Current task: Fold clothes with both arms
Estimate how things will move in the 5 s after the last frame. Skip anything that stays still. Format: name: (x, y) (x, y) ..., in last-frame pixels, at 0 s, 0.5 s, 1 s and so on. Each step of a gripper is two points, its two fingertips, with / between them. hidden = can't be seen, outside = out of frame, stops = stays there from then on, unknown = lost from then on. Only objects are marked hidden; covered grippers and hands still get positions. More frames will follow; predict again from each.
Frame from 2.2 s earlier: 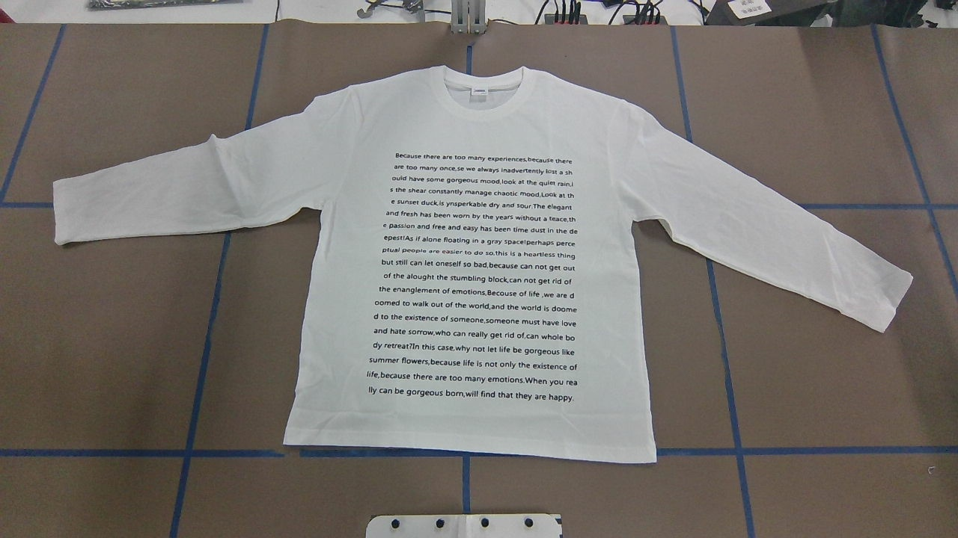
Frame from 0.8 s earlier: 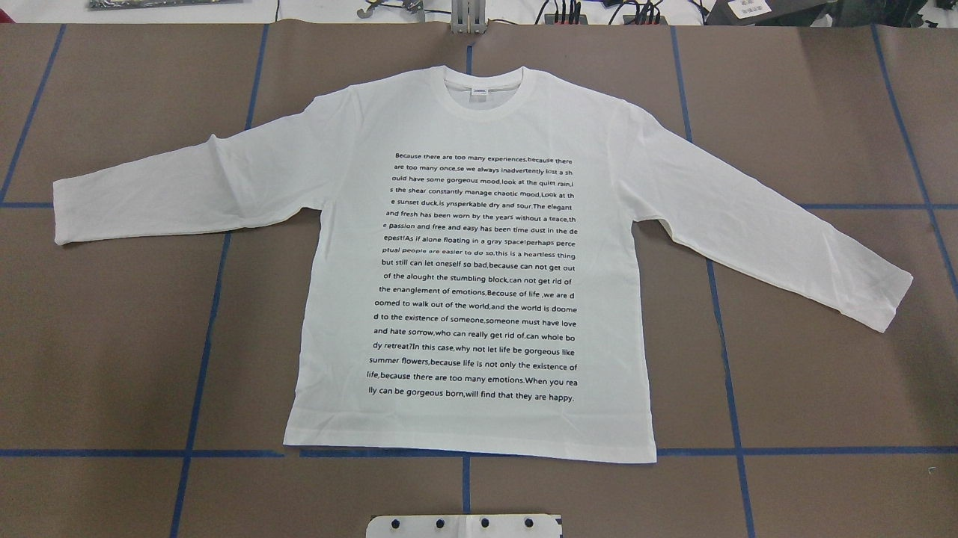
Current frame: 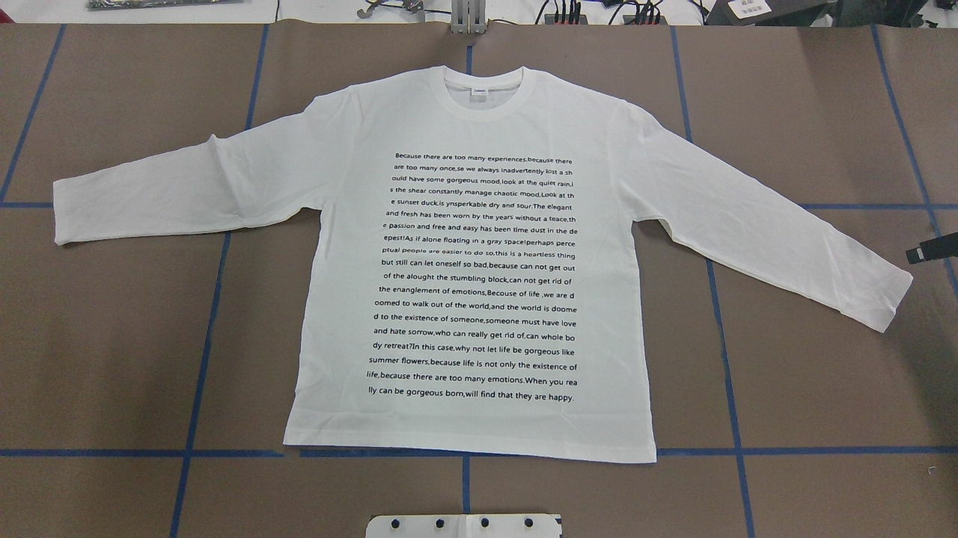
white long-sleeve printed shirt: (477, 259) (477, 259) (477, 259) (477, 259) (477, 259) (477, 259) (474, 258) (465, 256) (444, 256) (429, 258) (424, 260)
robot's right gripper: (911, 257)/(957, 250) (894, 275)/(939, 265) (878, 287)/(921, 276) (881, 292)/(918, 283) (879, 285)/(905, 279) (884, 272)/(887, 271) (866, 252)/(867, 252) (771, 189)/(772, 189) (618, 91)/(619, 92) (447, 84)/(448, 85) (408, 140)/(409, 140)

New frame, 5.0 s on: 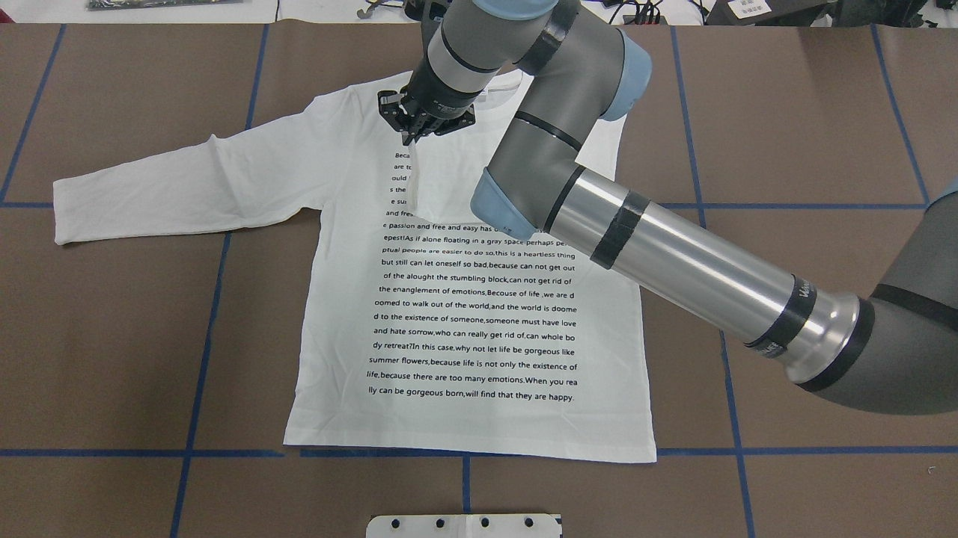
robot's left gripper: outside outside outside outside outside outside outside/(40, 197) (21, 194)/(71, 196) (30, 200)/(76, 202) (41, 201)/(81, 203) (48, 202)/(78, 204)
robot's right gripper: (408, 141)/(409, 141) (375, 161)/(376, 161) (339, 169)/(357, 169) (310, 162)/(366, 161) (356, 153)/(416, 154) (495, 148)/(556, 142) (645, 147)/(708, 132) (704, 158)/(768, 143) stops

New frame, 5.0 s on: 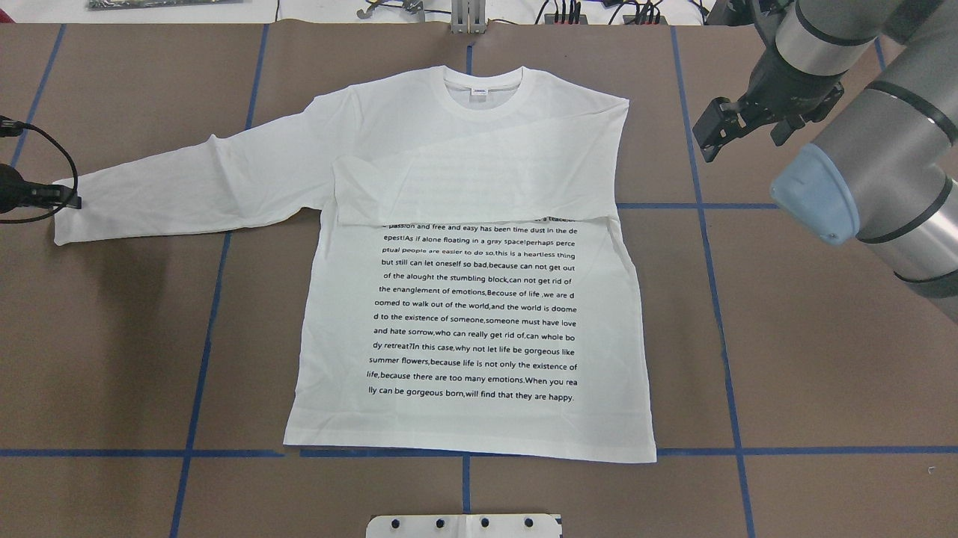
white long-sleeve printed shirt: (424, 260) (422, 260) (421, 260) (423, 260) (439, 261) (461, 263) (473, 267) stops
robot's left gripper: (48, 202)/(78, 204) (48, 204)/(77, 205) (61, 205)/(68, 205) (82, 193)/(84, 193) (143, 136)/(146, 136) (282, 66)/(285, 65) (413, 33)/(415, 32) (464, 99)/(467, 98) (518, 161)/(520, 160) (551, 215)/(553, 214) (567, 243)/(569, 242)
robot's right gripper: (706, 158)/(771, 142) (707, 157)/(772, 141) (707, 157)/(772, 141) (712, 160)/(777, 144) (751, 192)/(817, 177) (798, 232)/(862, 218) (820, 244)/(883, 231) stops

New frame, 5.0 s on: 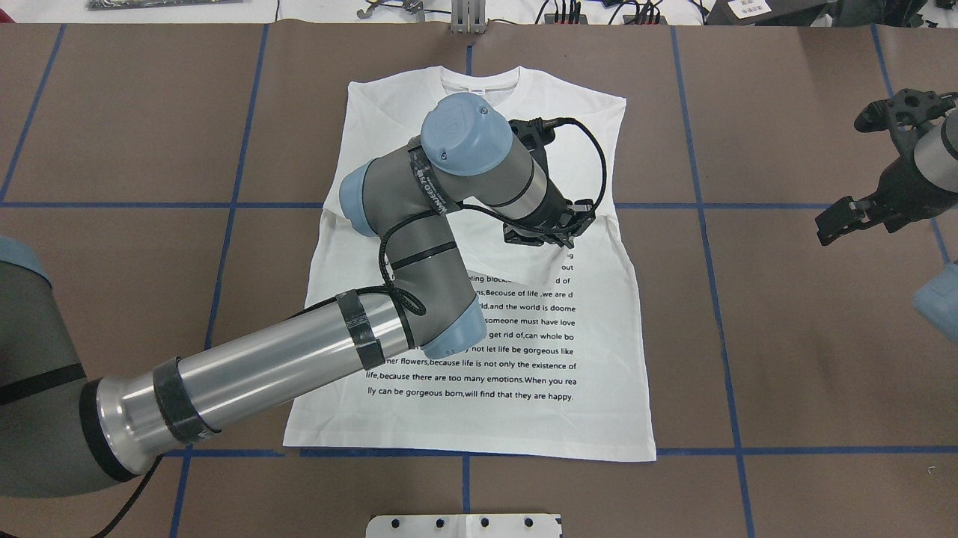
robot's left gripper: (567, 243)/(569, 243) (565, 248)/(586, 244) (535, 253)/(590, 242) (446, 267)/(503, 260) (334, 276)/(393, 277) (288, 282)/(347, 286) (280, 281)/(339, 286) stops
robot's right gripper: (823, 240)/(885, 228) (823, 240)/(886, 228) (813, 237)/(873, 226) (757, 249)/(815, 244) (675, 318)/(733, 317) (625, 399)/(684, 399) (619, 437)/(676, 436) (625, 442)/(672, 441) (631, 447)/(662, 446) (633, 450)/(655, 450) (639, 450)/(642, 450)

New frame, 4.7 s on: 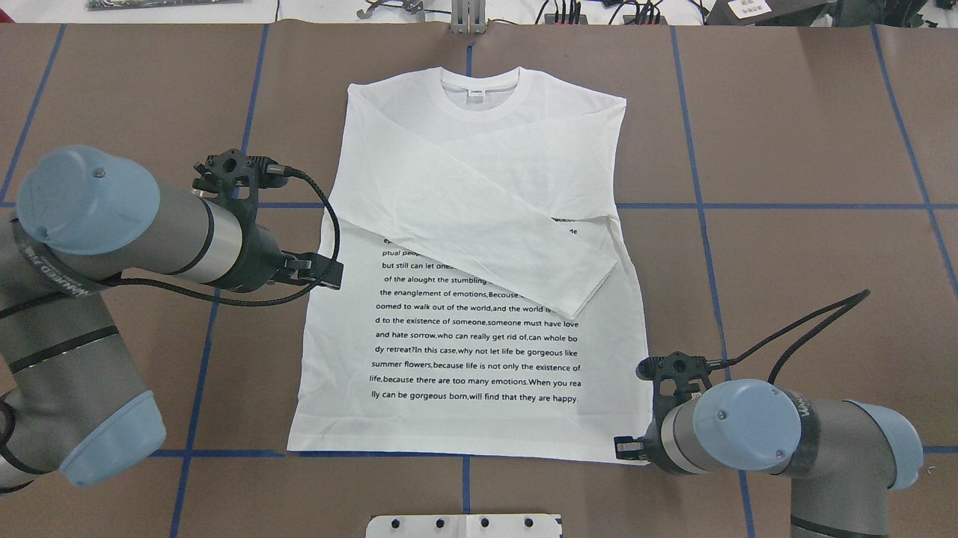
robot's left gripper: (278, 276)/(337, 281) (269, 282)/(329, 286) (240, 338)/(301, 335) (261, 417)/(320, 407) (273, 431)/(326, 422) (277, 439)/(324, 432) (281, 441)/(321, 435) (283, 442)/(318, 436) (300, 442)/(313, 439) (314, 441)/(317, 441) (305, 451)/(308, 451)
robot's right gripper: (642, 450)/(645, 450) (635, 447)/(638, 447) (633, 429)/(636, 429) (632, 420)/(636, 420) (629, 414)/(632, 414) (627, 413)/(630, 414) (628, 412)/(631, 412) (628, 410)/(632, 410) (630, 407)/(633, 407) stops

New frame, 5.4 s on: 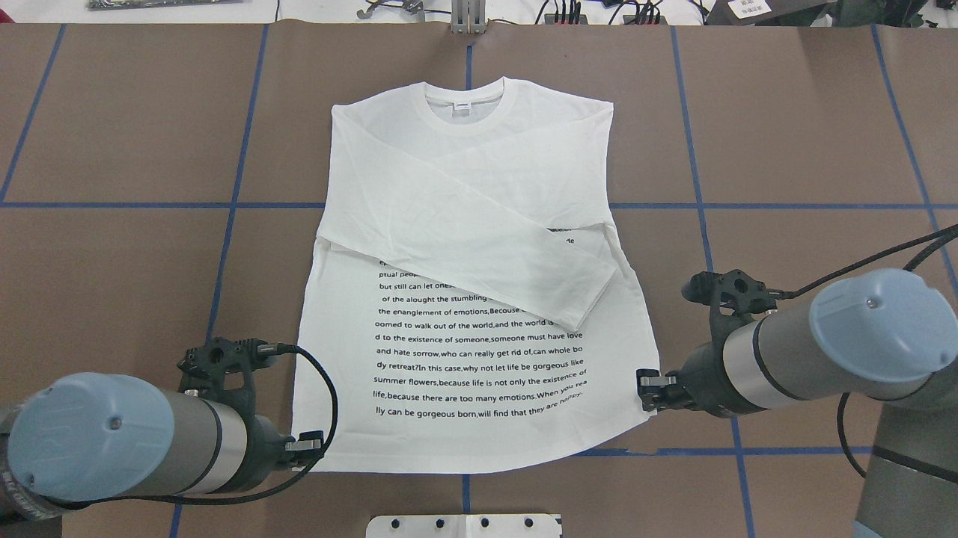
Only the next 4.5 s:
white long-sleeve printed shirt: (470, 285) (463, 322) (456, 347) (455, 321) (455, 290) (455, 269) (450, 256) (450, 250) stops
robot's left gripper: (298, 458)/(301, 458) (272, 508)/(276, 508) (271, 534)/(275, 534) (268, 437)/(272, 437) (242, 346)/(246, 345) (266, 297)/(269, 297) (254, 219)/(257, 218) (268, 192)/(271, 191) (277, 182)/(280, 182) (287, 177)/(289, 176)
robot's right gripper: (650, 405)/(653, 405) (664, 442)/(668, 442) (658, 442)/(662, 442) (642, 351)/(645, 352) (636, 277)/(639, 278) (629, 254)/(632, 255) (631, 238)/(634, 239) (618, 203)/(621, 204) (610, 178)/(613, 179) (595, 165)/(598, 166)

